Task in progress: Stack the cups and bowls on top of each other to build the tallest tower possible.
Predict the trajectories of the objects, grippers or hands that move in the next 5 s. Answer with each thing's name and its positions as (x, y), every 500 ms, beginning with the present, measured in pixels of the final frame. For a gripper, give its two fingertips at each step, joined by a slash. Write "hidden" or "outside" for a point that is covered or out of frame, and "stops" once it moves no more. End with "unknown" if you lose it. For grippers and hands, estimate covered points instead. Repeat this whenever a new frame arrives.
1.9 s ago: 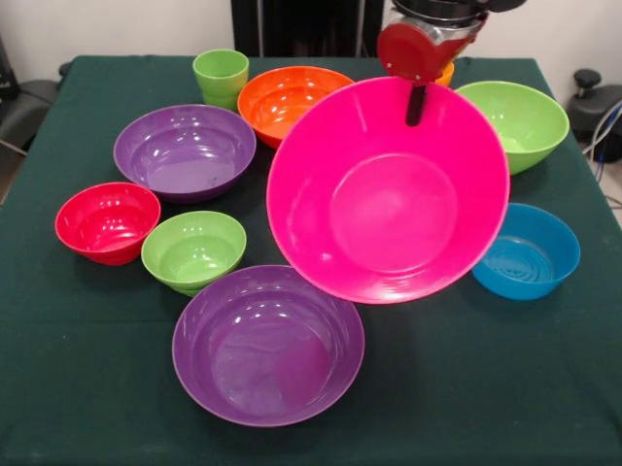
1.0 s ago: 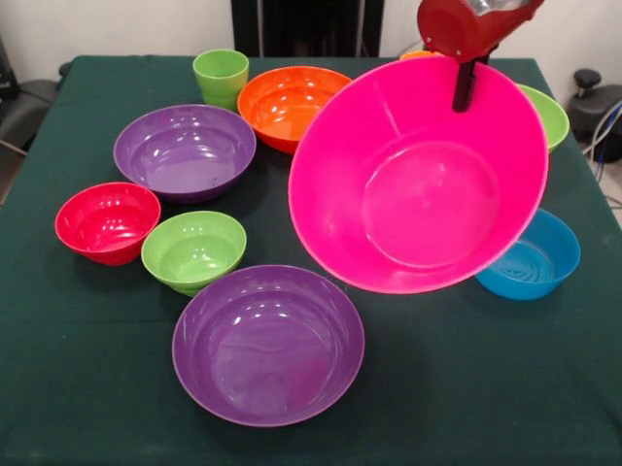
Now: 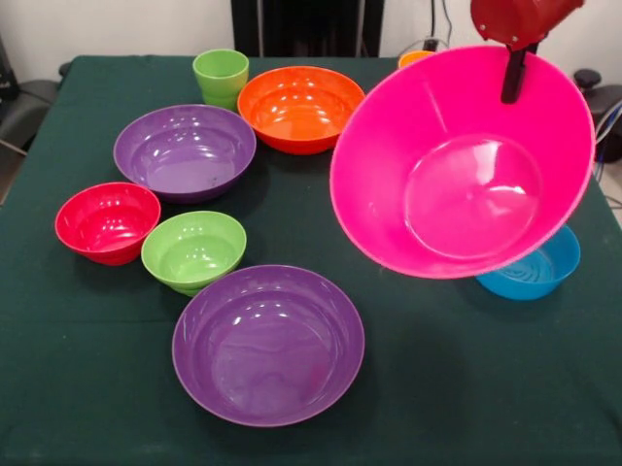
large pink bowl: (463, 162) (456, 196) (455, 203) (440, 202) (391, 197) (271, 182) (115, 161) (97, 192) (139, 258) (171, 291) (174, 305)
red and black robot gripper: (508, 101)/(516, 90) (494, 135)/(502, 123) (489, 140)/(497, 128) (479, 139)/(488, 128) (435, 132)/(446, 121) (329, 119)/(342, 107) (193, 102)/(211, 90) (168, 120)/(188, 107) (203, 174)/(220, 159) (230, 205)/(245, 190) (232, 220)/(246, 204)

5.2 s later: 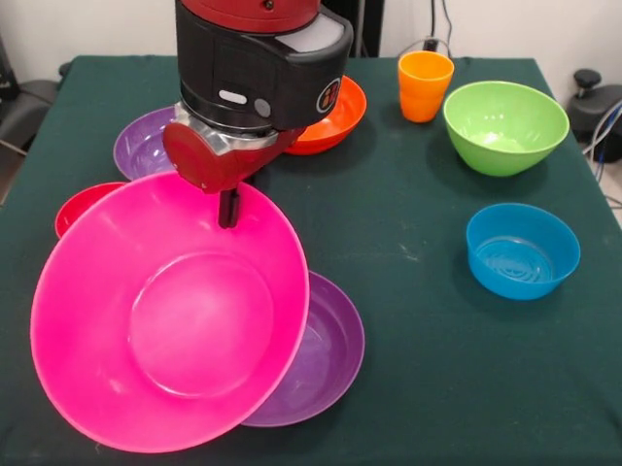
large pink bowl: (169, 312) (181, 322) (237, 332) (261, 333) (262, 331) (274, 337) (282, 342) stops
shallow purple bowl: (268, 346) (268, 346) hidden hidden (273, 367) (277, 362) stops
red and black robot gripper: (227, 225)/(242, 209) (234, 237)/(248, 221) (280, 249)/(292, 232) (295, 260)/(318, 233) (293, 262)/(328, 226) (301, 250)/(339, 214) (322, 235)/(363, 197) (284, 206)/(323, 171) (213, 190)/(247, 155) (191, 186)/(218, 151) (187, 189)/(210, 156)

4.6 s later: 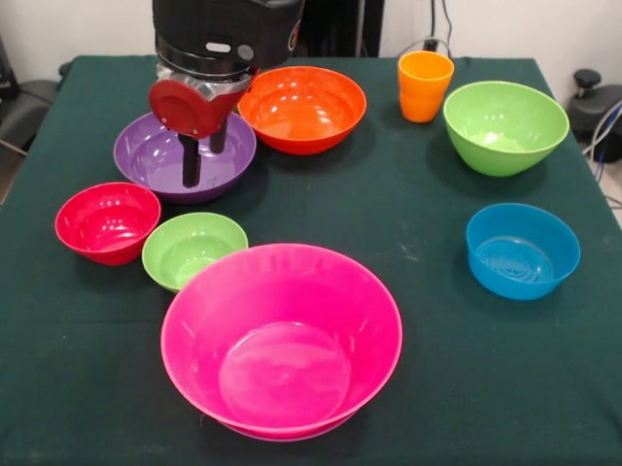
red and black robot gripper: (191, 185)/(216, 151) (186, 189)/(208, 157) (189, 185)/(205, 153) (183, 175)/(195, 143) (157, 169)/(169, 138) (156, 169)/(168, 140) (165, 167)/(172, 138) (171, 168)/(175, 138) (175, 176)/(181, 146) (190, 181)/(198, 151) (218, 185)/(228, 155)

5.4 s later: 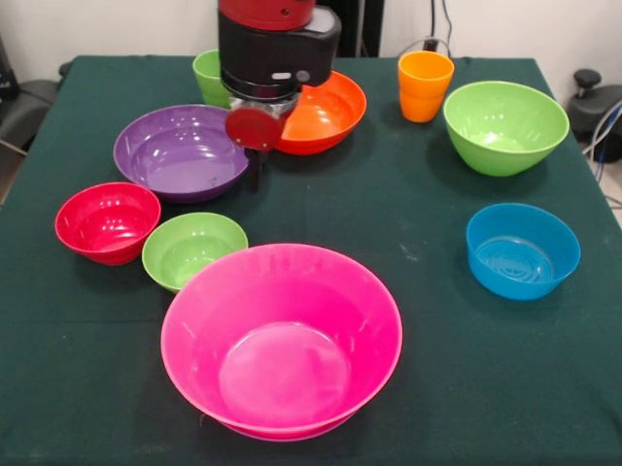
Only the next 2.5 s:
red and black robot gripper: (253, 190)/(261, 160) (279, 203)/(284, 173) (283, 218)/(287, 187) (296, 233)/(301, 201) (330, 241)/(336, 209) (367, 239)/(371, 207)

